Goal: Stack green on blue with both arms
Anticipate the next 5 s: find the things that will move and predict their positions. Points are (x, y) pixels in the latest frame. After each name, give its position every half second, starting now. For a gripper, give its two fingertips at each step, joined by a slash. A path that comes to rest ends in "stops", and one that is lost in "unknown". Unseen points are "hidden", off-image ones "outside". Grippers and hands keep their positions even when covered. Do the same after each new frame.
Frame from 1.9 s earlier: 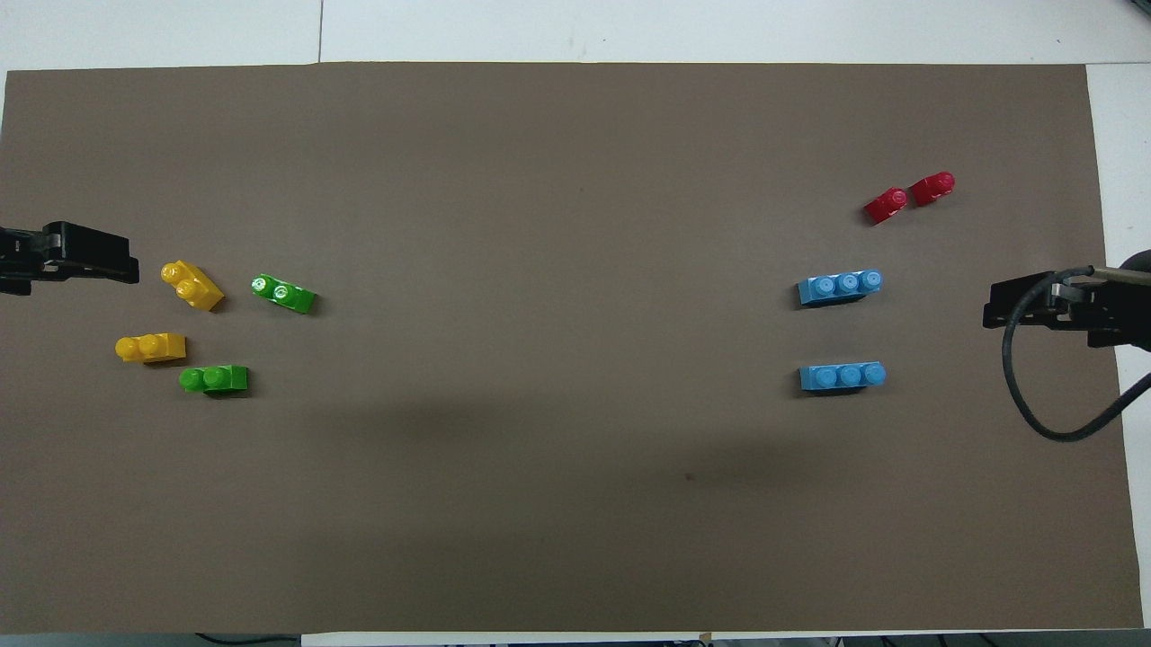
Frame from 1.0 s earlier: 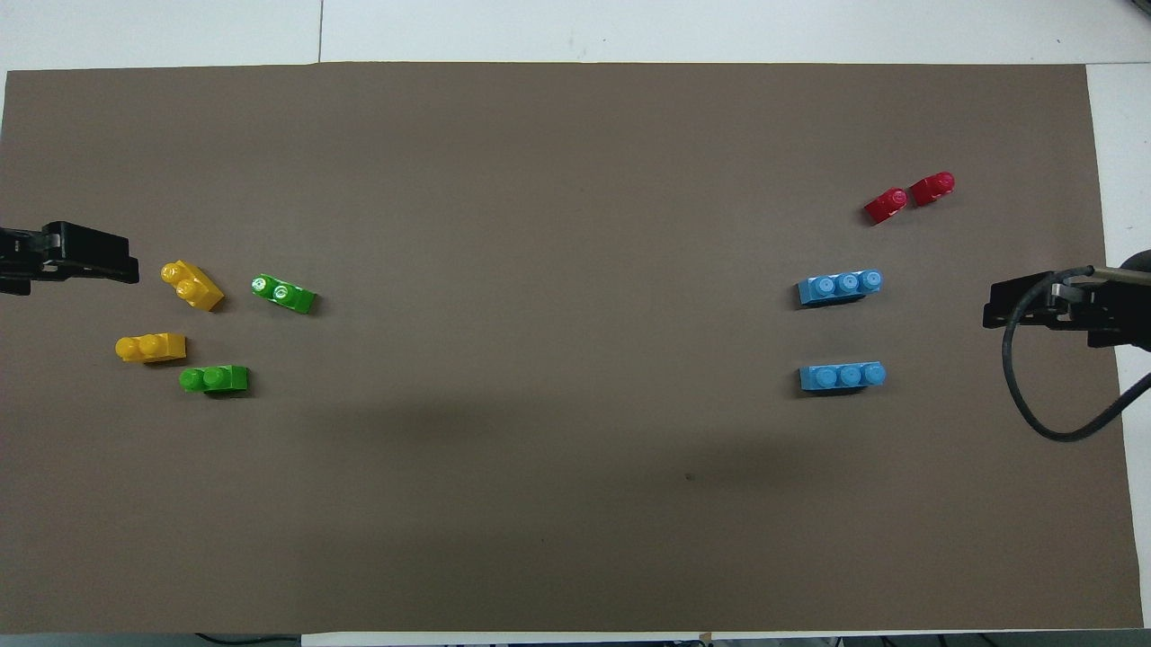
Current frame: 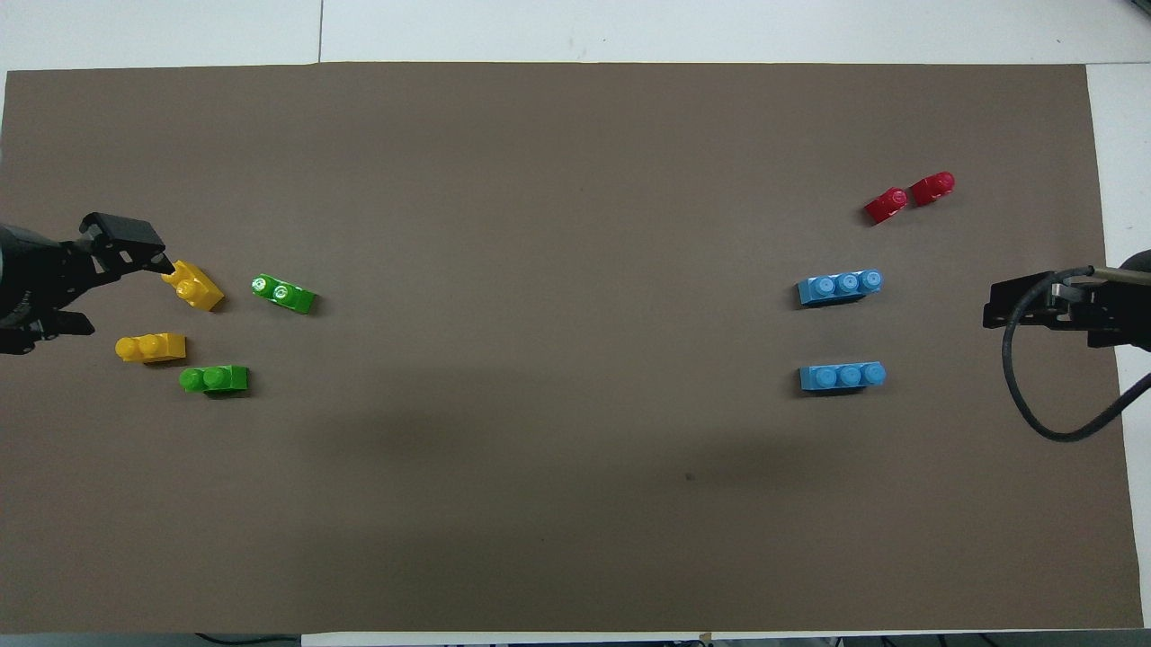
green toy brick: (282, 293) (282, 293) (282, 293) (282, 293) (282, 293) (282, 293) (282, 292) (272, 276) (265, 253) (275, 250) (286, 256)
robot's left gripper: (160, 264)/(85, 321) (230, 288)/(183, 352) (261, 269)/(235, 335) (265, 265)/(245, 327) (273, 263)/(257, 323) (280, 261)/(264, 320) (275, 275)/(268, 301) (269, 263)/(262, 285) (247, 227)/(237, 253) (270, 224)/(262, 254) (273, 238)/(266, 270)
robot's right gripper: (1090, 334)/(991, 316) (1090, 334)/(991, 316) (1090, 334)/(991, 316) (1119, 336)/(1021, 313) (1140, 332)/(1042, 306) (1059, 321)/(992, 261) (940, 301)/(923, 226) (902, 292)/(887, 226) (889, 302)/(867, 242) (878, 300)/(857, 241) (870, 297)/(850, 242)

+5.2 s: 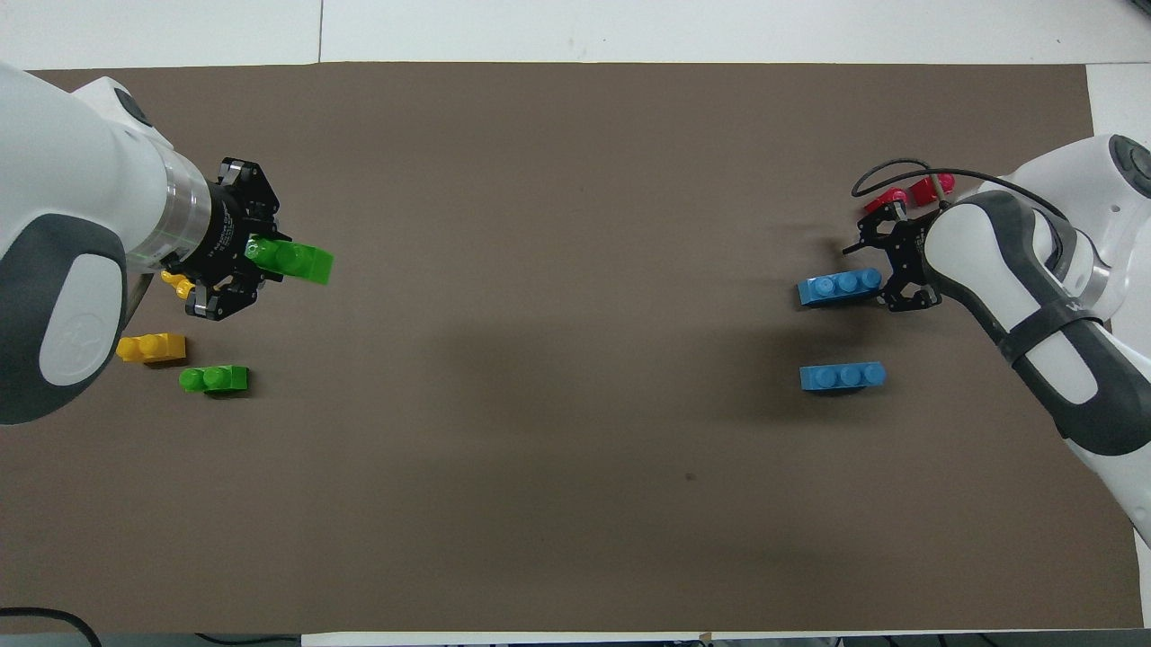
green toy brick: (290, 259) (295, 261) (297, 261) (297, 261) (304, 262) (410, 290) (493, 320) hidden hidden hidden hidden
blue toy brick: (840, 286) (838, 291) (757, 273) (611, 297) (603, 318) (603, 315) (608, 315) (610, 315) hidden hidden hidden
robot's left gripper: (278, 240)/(271, 271) (283, 241)/(276, 273) (284, 241)/(278, 273) (284, 241)/(278, 273) (293, 243)/(287, 275) (398, 271)/(395, 302) (493, 304)/(492, 332) (555, 318)/(555, 344) (586, 317)/(587, 342) (587, 313)/(588, 337) (583, 300)/(584, 324)
robot's right gripper: (863, 294)/(847, 252) (849, 294)/(839, 274) (773, 280)/(765, 255) (626, 311)/(623, 285) (615, 327)/(613, 304) stops

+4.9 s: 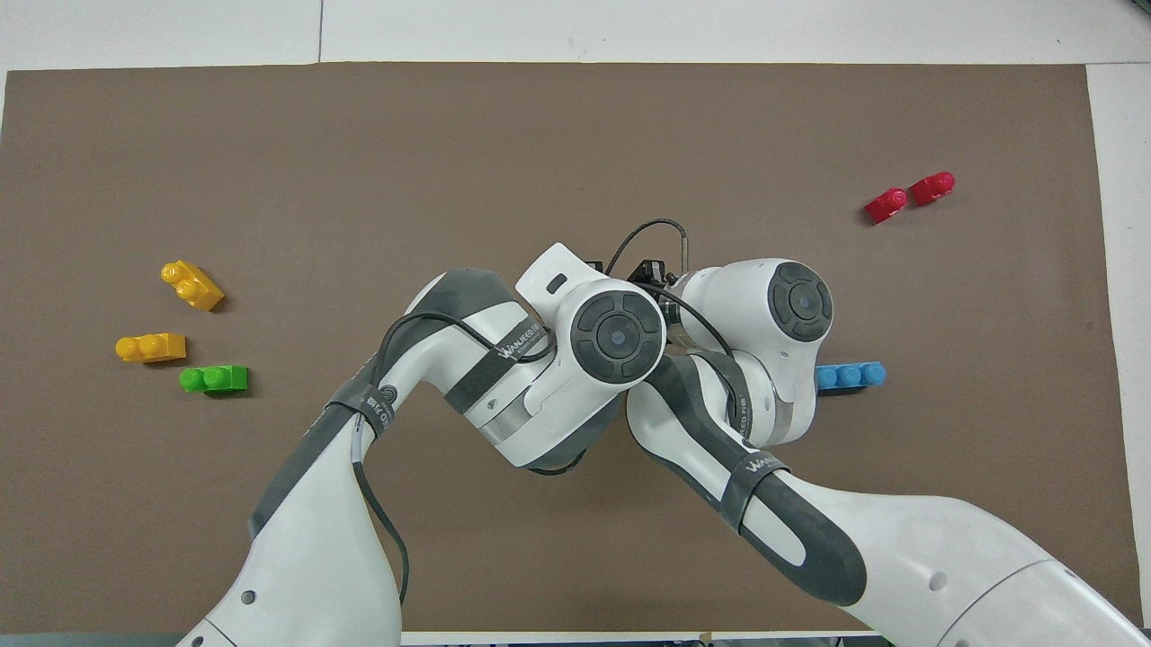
robot's left gripper: (585, 301)/(586, 326) (582, 300)/(582, 324) (577, 287)/(575, 335) (527, 237)/(520, 305) (427, 190)/(410, 258) (357, 182)/(309, 235) (269, 201)/(196, 235) (167, 242)/(74, 258) (131, 283)/(27, 297) (121, 279)/(17, 286) (124, 275)/(21, 283)
robot's right gripper: (620, 326)/(620, 303) (620, 326)/(620, 303) (620, 326)/(620, 303) (627, 339)/(626, 295) (639, 342)/(634, 293) (720, 318)/(699, 272) (872, 262)/(815, 236) (933, 255)/(873, 238) (1022, 252)/(946, 245) (1068, 282)/(981, 280) (1063, 285)/(977, 284)

